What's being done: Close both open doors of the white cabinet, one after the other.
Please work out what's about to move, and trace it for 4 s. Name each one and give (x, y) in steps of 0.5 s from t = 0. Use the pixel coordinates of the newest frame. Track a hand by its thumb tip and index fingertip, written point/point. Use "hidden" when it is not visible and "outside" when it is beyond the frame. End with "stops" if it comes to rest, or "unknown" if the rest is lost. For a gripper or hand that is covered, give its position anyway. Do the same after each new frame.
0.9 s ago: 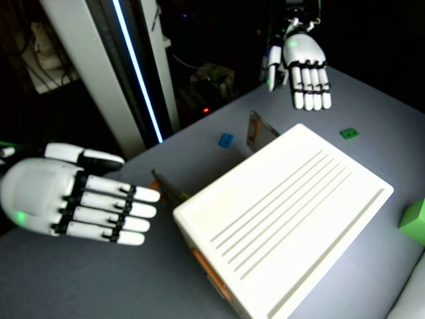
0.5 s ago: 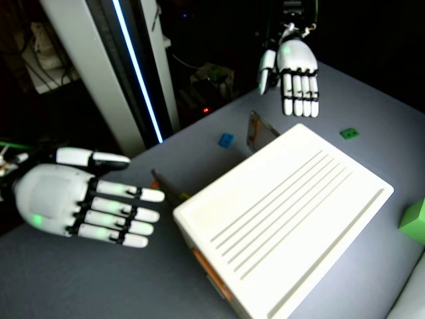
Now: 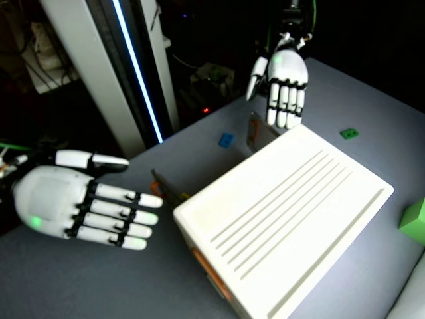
transparent cabinet door with orange handle: (262, 138) (257, 141) (254, 147) (252, 150) hidden hidden hidden hidden hidden
transparent cabinet door with orange handle: (169, 191) (169, 191) (169, 191) (169, 191) (170, 191) (172, 189) (178, 186) (195, 183) (205, 181)
left hand: (129, 164)/(163, 203) (129, 168)/(163, 203) (129, 169)/(163, 203) (130, 166)/(164, 201) (131, 159)/(166, 195) (132, 158)/(168, 188) (137, 155)/(174, 181) (152, 151)/(192, 174) (161, 148)/(202, 170)
right hand: (248, 100)/(270, 124) (241, 103)/(261, 128) (236, 107)/(252, 134) (233, 110)/(246, 138) (233, 109)/(246, 136) (238, 103)/(254, 130) (254, 98)/(279, 121) (265, 95)/(295, 114) (272, 93)/(305, 110)

